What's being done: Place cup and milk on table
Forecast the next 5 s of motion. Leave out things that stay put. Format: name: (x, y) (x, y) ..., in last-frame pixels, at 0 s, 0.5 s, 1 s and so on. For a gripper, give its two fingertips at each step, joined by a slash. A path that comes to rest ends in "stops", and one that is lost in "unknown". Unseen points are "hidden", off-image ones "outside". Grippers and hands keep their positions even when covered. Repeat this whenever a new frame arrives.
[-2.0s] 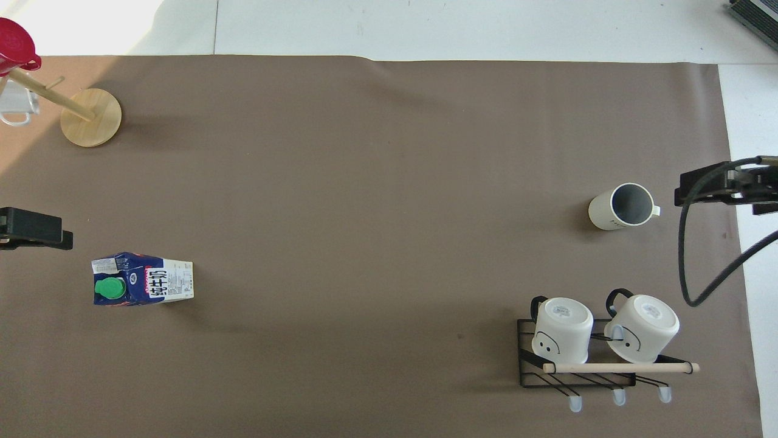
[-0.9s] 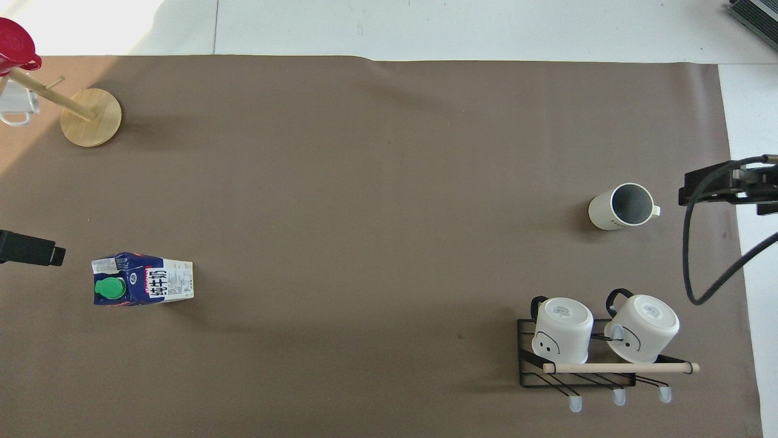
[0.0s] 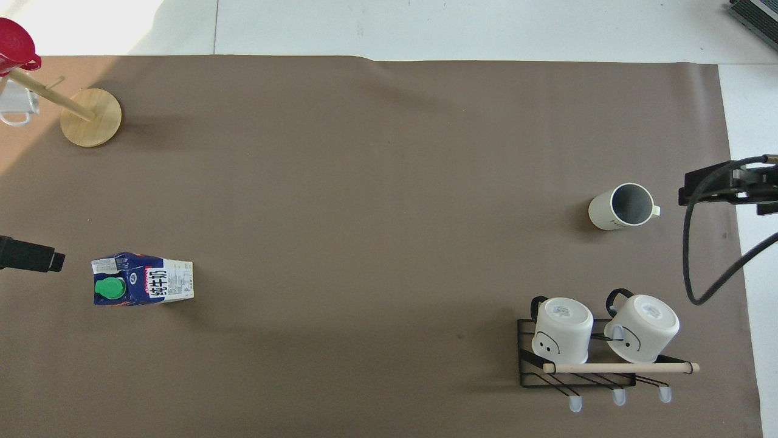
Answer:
robot's left gripper: (54, 262)/outside (57, 270)/outside (68, 292)/(2, 283) (77, 296)/(12, 287) (86, 294)/(23, 286) (86, 293)/(23, 285) (91, 292)/(29, 284) (102, 291)/(41, 283) (116, 287)/(58, 279) (129, 283)/(73, 278) (143, 283)/(89, 279)
robot's right gripper: (759, 206)/(685, 197) (759, 206)/(685, 197) (760, 206)/(686, 197) (760, 206)/(686, 197) (760, 206)/(686, 197) (762, 206)/(688, 197) (756, 193)/(683, 185) (717, 172)/(652, 164) (674, 171)/(620, 163) (650, 182)/(602, 174) (644, 197)/(597, 189)

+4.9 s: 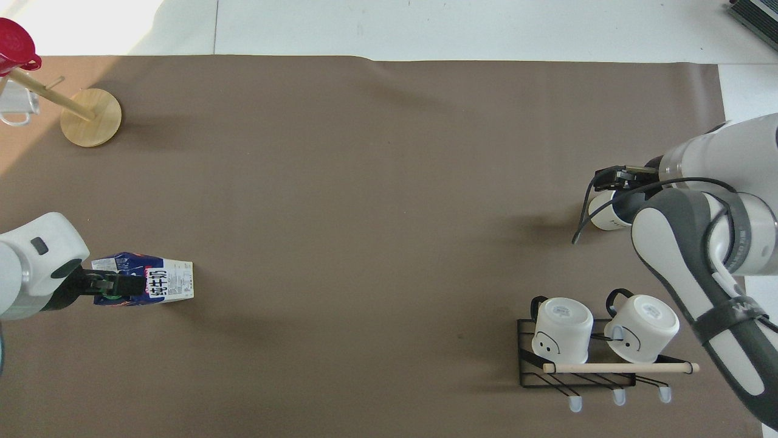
blue and white milk carton: (142, 279) (142, 279) (142, 279) (142, 279) (142, 279) (142, 279) (142, 279) (138, 275) (133, 270) (144, 264) (160, 256)
white cup with dark interior: (622, 207) (622, 207) (622, 207) (619, 198) (572, 185) (506, 200) hidden hidden hidden hidden hidden
robot's left gripper: (140, 282)/(86, 278) (146, 280)/(93, 277) (146, 279)/(93, 276) (145, 278)/(94, 275) (142, 277)/(101, 275) (140, 277)/(104, 275) (138, 277)/(105, 276) (134, 273)/(102, 272) (124, 266)/(92, 266) (131, 260)/(98, 262) (151, 250)/(118, 254)
robot's right gripper: (646, 194)/(599, 186) (632, 205)/(588, 197) (618, 205)/(586, 200) (604, 192)/(602, 192) (555, 180)/(553, 180) (476, 201)/(474, 201) (417, 218)/(415, 218) (372, 228)/(370, 228) (355, 243)/(353, 243) (354, 240)/(350, 239) (364, 239)/(342, 235)

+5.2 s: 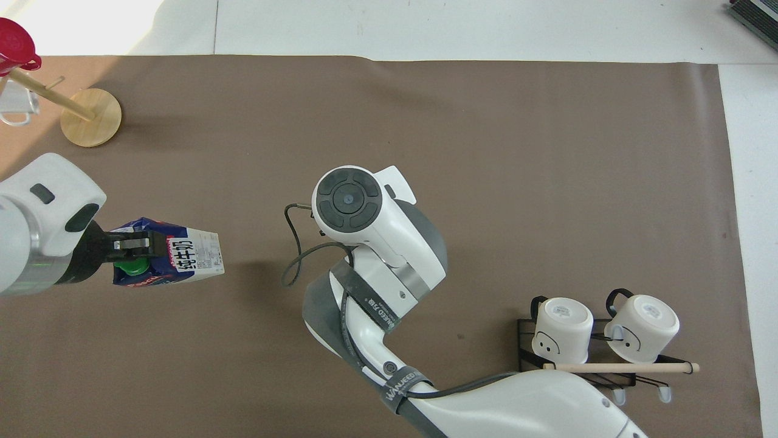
blue and white milk carton: (167, 252) (203, 248) (269, 245) (293, 242) (299, 247) stops
robot's left gripper: (160, 247)/(126, 250) (197, 241)/(164, 246) (273, 237)/(242, 241) (298, 234)/(269, 237) (303, 240)/(276, 242) (304, 242)/(275, 245) (307, 234)/(253, 239) (207, 216)/(142, 217) (119, 220)/(49, 219) (101, 239)/(31, 235) (82, 239)/(11, 237)
robot's right gripper: (376, 228)/(340, 219) (466, 184)/(414, 164) (615, 172)/(553, 156) (679, 189)/(615, 173) (702, 207)/(634, 196) (714, 211)/(644, 204) (725, 212)/(655, 203) stops

